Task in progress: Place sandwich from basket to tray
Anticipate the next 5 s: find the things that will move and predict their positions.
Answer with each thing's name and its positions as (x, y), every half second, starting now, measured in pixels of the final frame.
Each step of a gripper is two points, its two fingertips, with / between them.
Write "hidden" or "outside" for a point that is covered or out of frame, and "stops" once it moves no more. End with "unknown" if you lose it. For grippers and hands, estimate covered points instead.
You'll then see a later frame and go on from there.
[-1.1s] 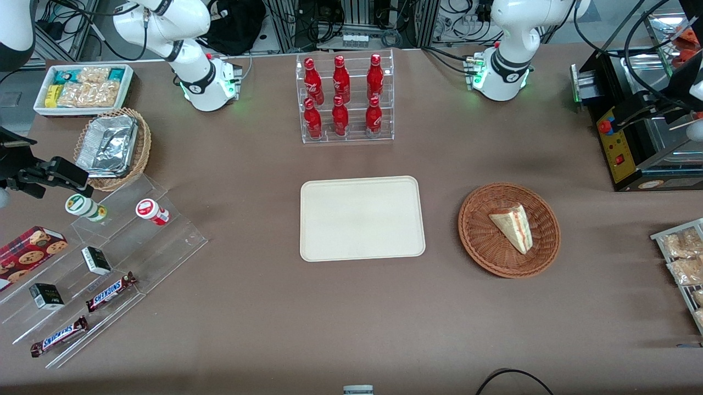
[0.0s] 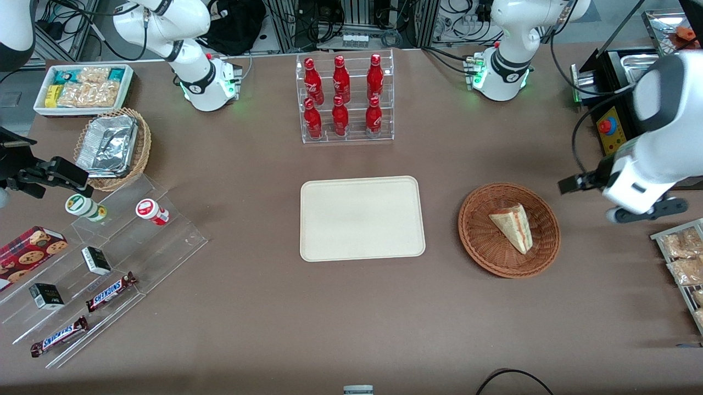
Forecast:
triangular wrapped sandwich: (513, 227) (513, 227) (513, 227) (516, 225) (529, 218) (542, 211) (520, 209) (461, 212) (402, 215) (367, 217) (363, 218)
gripper: (563, 191)/(601, 183) (526, 224)/(551, 207) (510, 217)/(534, 200) (503, 226)/(526, 210) (504, 227)/(516, 219) (532, 209)/(537, 206) (507, 193)/(513, 190) (416, 182)/(422, 180) (372, 190)/(378, 189) (361, 205)/(366, 204) (356, 210)/(364, 209)

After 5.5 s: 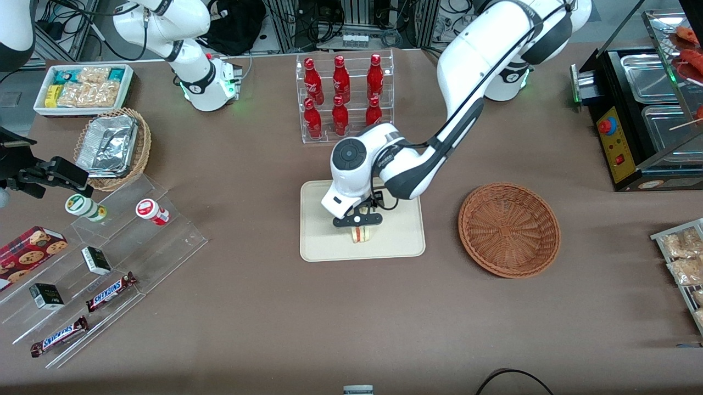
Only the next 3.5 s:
gripper: (344, 212)/(372, 209) (369, 203)/(404, 194) (449, 179)/(488, 164) (531, 148)/(575, 136) (550, 121)/(596, 115) (568, 122)/(614, 118) (581, 142)/(627, 136) unknown

